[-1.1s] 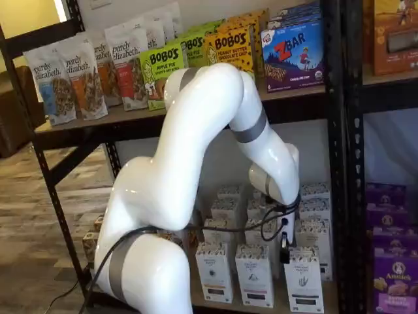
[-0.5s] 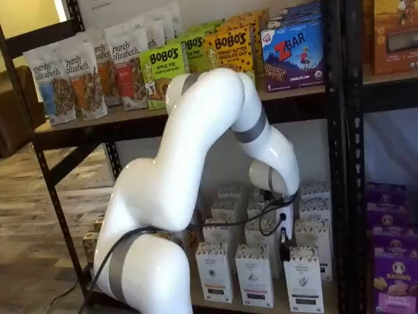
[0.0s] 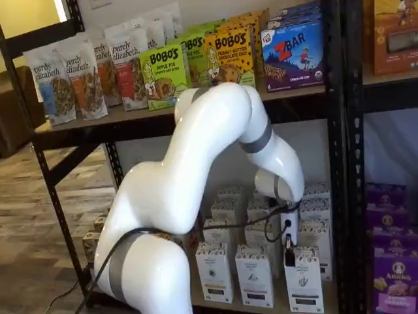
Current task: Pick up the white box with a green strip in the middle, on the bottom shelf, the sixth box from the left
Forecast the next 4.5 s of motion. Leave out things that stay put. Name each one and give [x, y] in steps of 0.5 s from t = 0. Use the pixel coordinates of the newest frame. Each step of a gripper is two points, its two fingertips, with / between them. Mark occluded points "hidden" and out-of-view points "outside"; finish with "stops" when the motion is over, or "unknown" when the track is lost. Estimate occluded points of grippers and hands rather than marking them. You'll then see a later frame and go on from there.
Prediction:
white box with green strip: [304, 280] [304, 280] [304, 280] [304, 280] [304, 280] [303, 281] [303, 281] [299, 279] [289, 272] [276, 258]
gripper: [290, 263]/[291, 242] [294, 269]/[295, 248] [296, 273]/[297, 252] [296, 273]/[297, 255] [297, 273]/[298, 257] [297, 271]/[297, 259] [297, 271]/[297, 259] [291, 269]/[292, 256] [281, 263]/[282, 250] [267, 245]/[268, 232]

